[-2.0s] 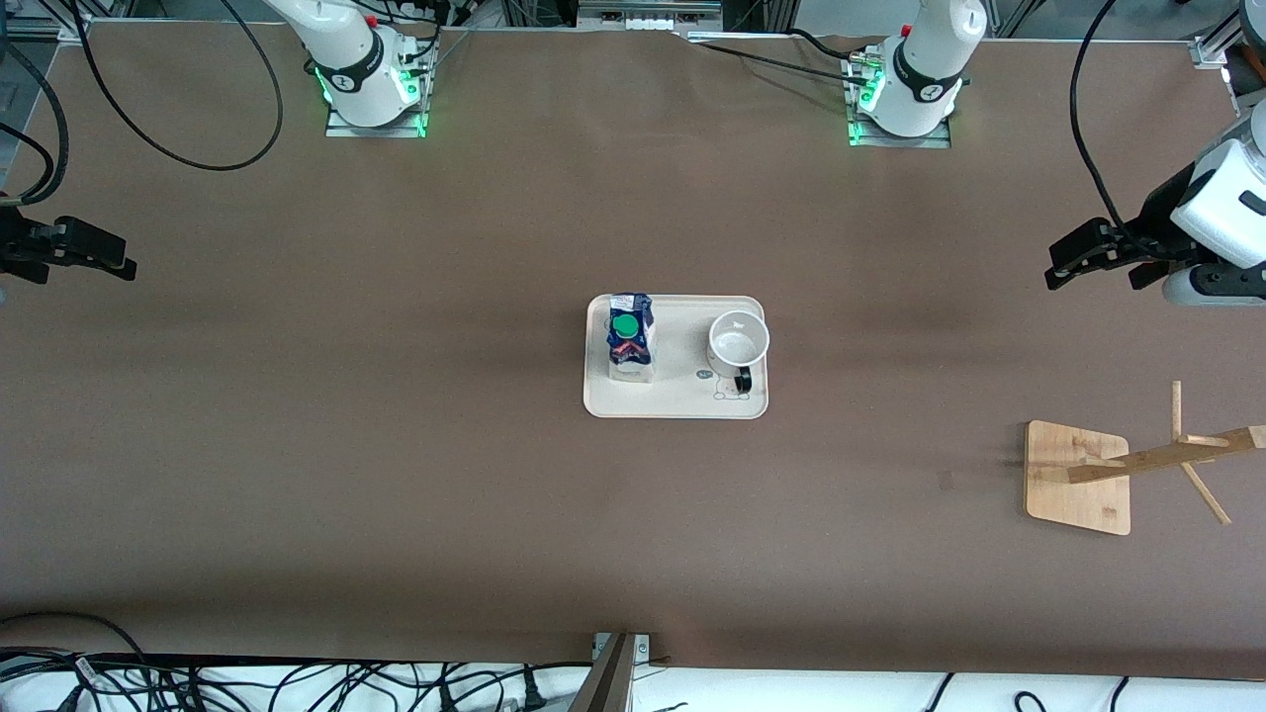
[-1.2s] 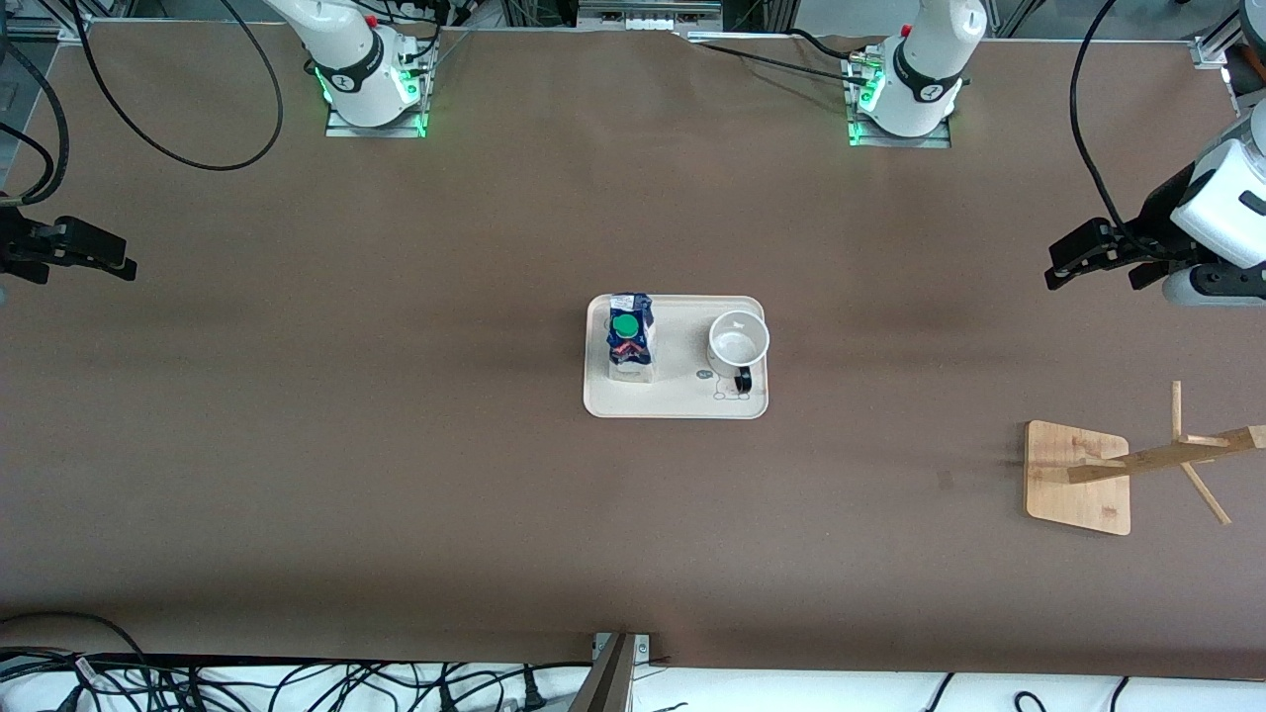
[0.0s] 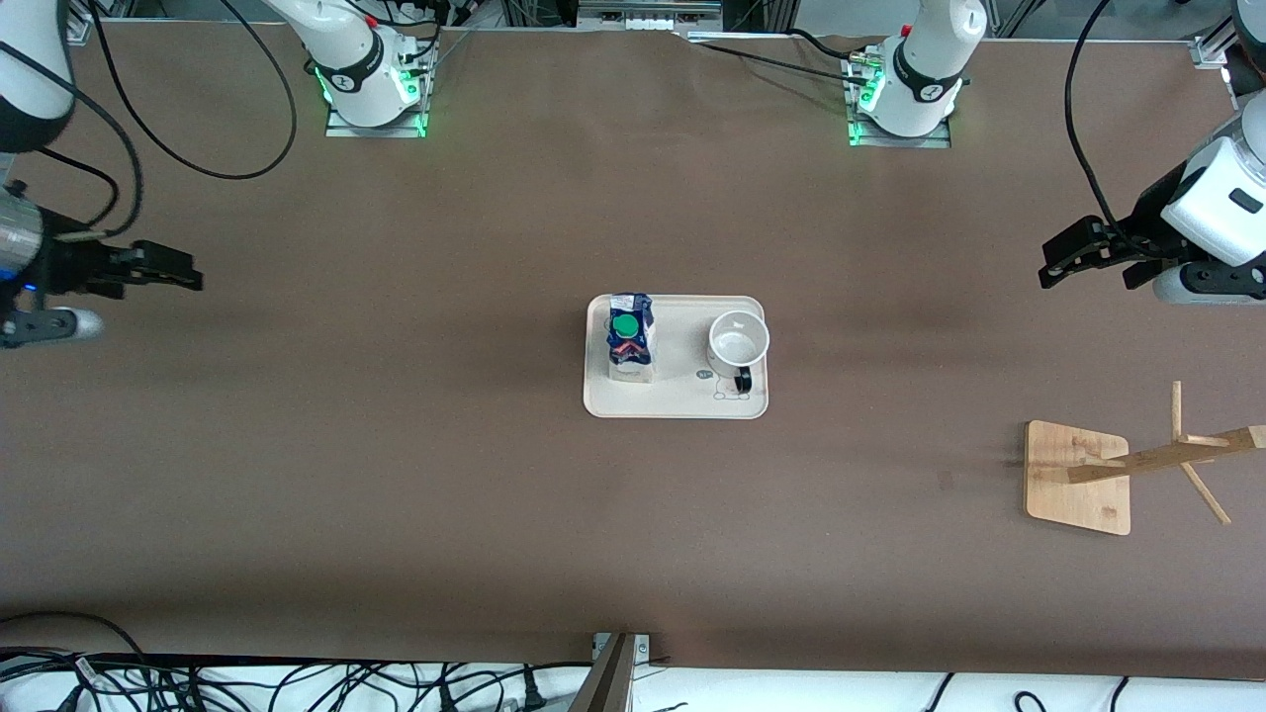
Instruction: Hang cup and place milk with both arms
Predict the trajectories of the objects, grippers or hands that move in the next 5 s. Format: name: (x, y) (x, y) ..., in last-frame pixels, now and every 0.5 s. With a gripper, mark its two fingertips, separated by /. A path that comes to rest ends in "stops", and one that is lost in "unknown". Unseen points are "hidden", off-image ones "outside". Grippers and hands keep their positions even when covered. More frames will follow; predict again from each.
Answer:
robot's right gripper: (122, 290)/(195, 283) (239, 341)/(302, 327) (332, 348)/(395, 337) (424, 339)/(484, 338) (518, 335)/(576, 341) (574, 324)/(630, 337) (586, 320)/(640, 333) (596, 312)/(651, 324) (590, 319)/(644, 330) (591, 324)/(643, 335) (611, 331)/(628, 334)

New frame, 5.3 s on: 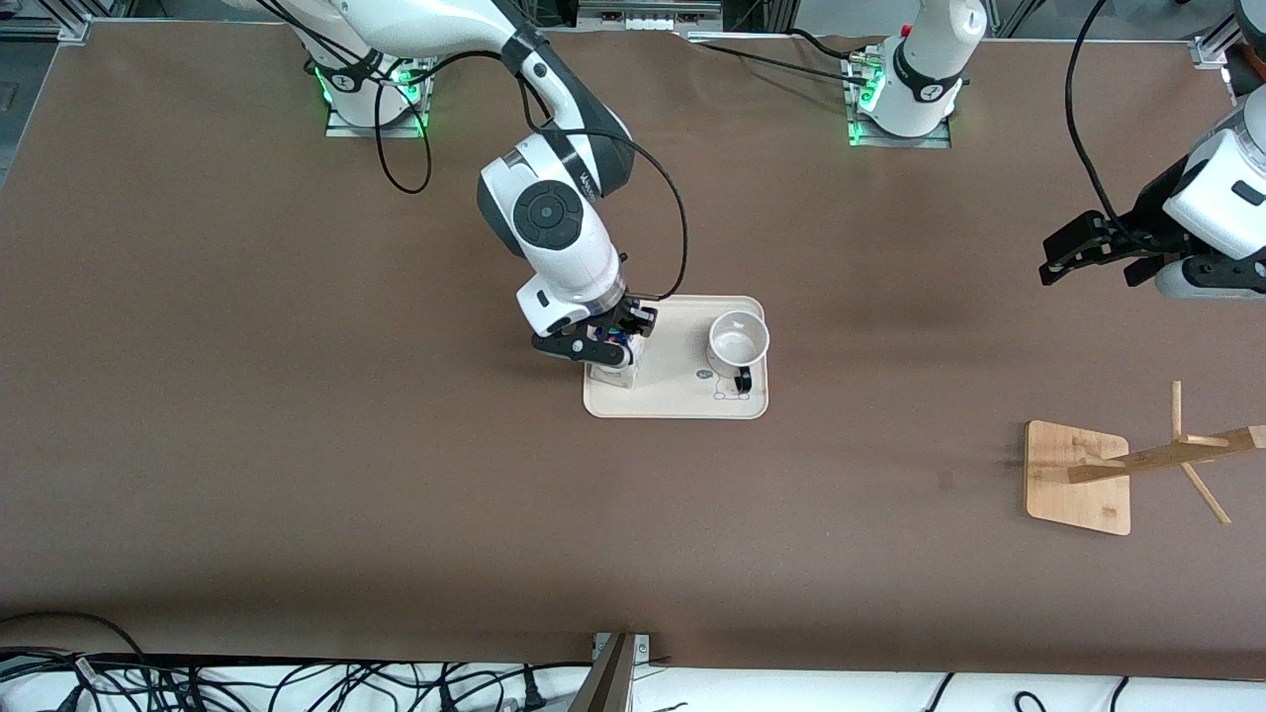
blue and white milk carton: (623, 342) (618, 340) (496, 338) (369, 346) (321, 356) (289, 361) (294, 354) (297, 350) (300, 348) stops
white smiley mug with black handle: (738, 344) (738, 344) (738, 344) (738, 344) (738, 344) (738, 344) (738, 344) (738, 344) (820, 363) (904, 383) (989, 402)
robot's left gripper: (1046, 277)/(1124, 278) (1043, 277)/(1121, 280) (1008, 291)/(1082, 296) (945, 311)/(1010, 317) (757, 321)/(816, 316) (702, 325)/(756, 323) (672, 323)/(724, 323) (681, 330)/(728, 333) (709, 341)/(720, 343) (767, 368)/(771, 368) (962, 393)/(966, 392)
robot's right gripper: (613, 331)/(628, 334) (615, 325)/(632, 327) (487, 316)/(506, 318) (341, 331)/(360, 332) (272, 350)/(291, 351) (266, 356)/(284, 357) (273, 348)/(289, 347) (276, 343)/(292, 342) (279, 333)/(295, 333) stops

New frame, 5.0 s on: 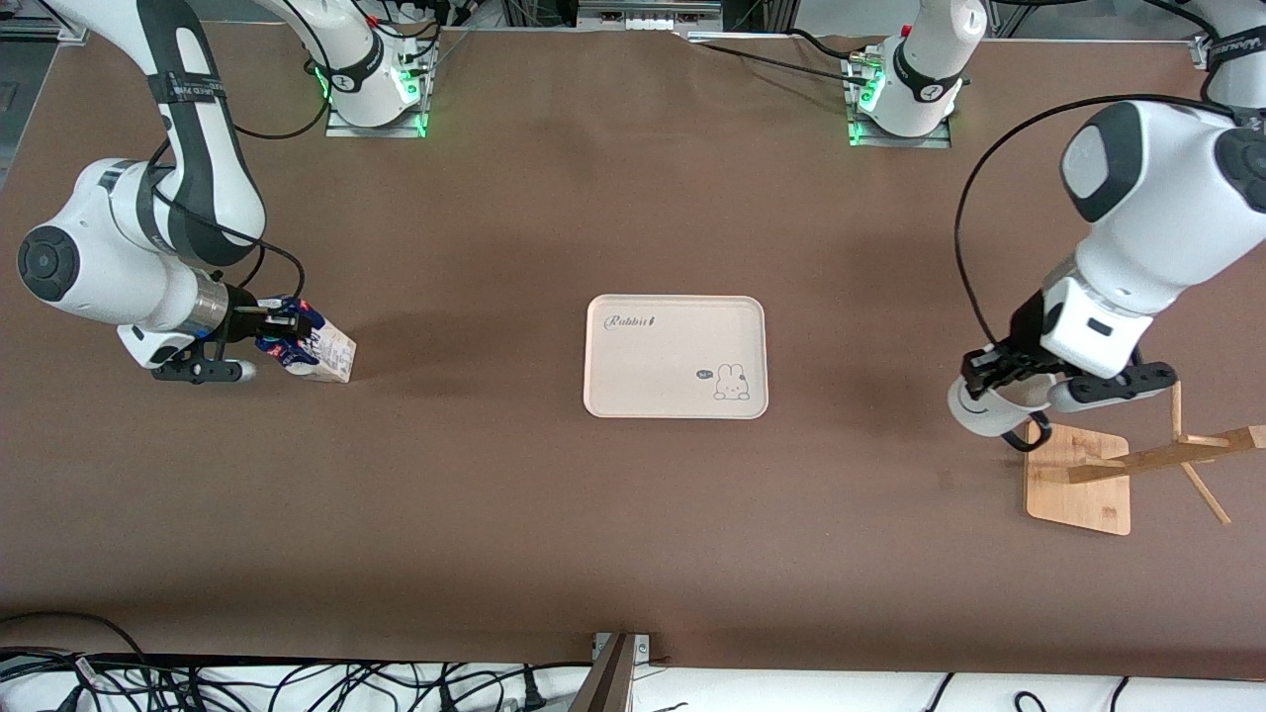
white smiley mug with black handle: (995, 403) (1091, 423) (1123, 423) (1138, 420) (1153, 417) (1165, 441) (1165, 465) (1160, 454) stops
robot's left gripper: (969, 393)/(973, 392) (1064, 404)/(1069, 404) (1094, 404)/(1100, 404) (1121, 397)/(1126, 397) (1131, 396)/(1136, 396) (1114, 394)/(1142, 397) (1091, 380)/(1162, 387) (1004, 315)/(1076, 322) (985, 288)/(1061, 293) (993, 290)/(1069, 294) (1038, 297)/(1117, 296)
robot's right gripper: (287, 334)/(302, 335) (259, 339)/(292, 337) (179, 324)/(237, 320) (69, 316)/(151, 305) (58, 314)/(152, 302) (78, 292)/(161, 305) (111, 293)/(187, 311) (95, 290)/(173, 303) (87, 282)/(166, 296) (71, 284)/(152, 299) (84, 280)/(162, 293)

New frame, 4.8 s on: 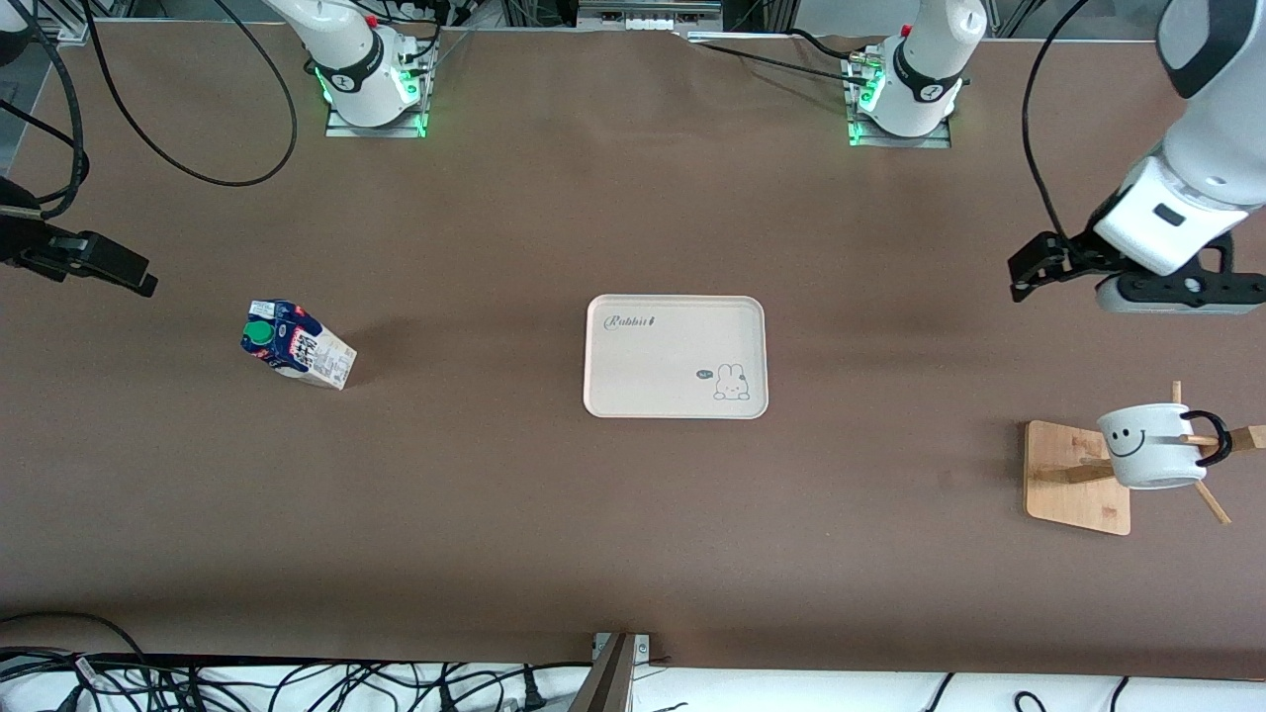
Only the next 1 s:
robot's left gripper: (1017, 294)/(1095, 295) (1045, 296)/(1127, 295) (1034, 285)/(1115, 285)
robot's right gripper: (69, 274)/(149, 289) (92, 291)/(172, 296) (91, 289)/(171, 294)

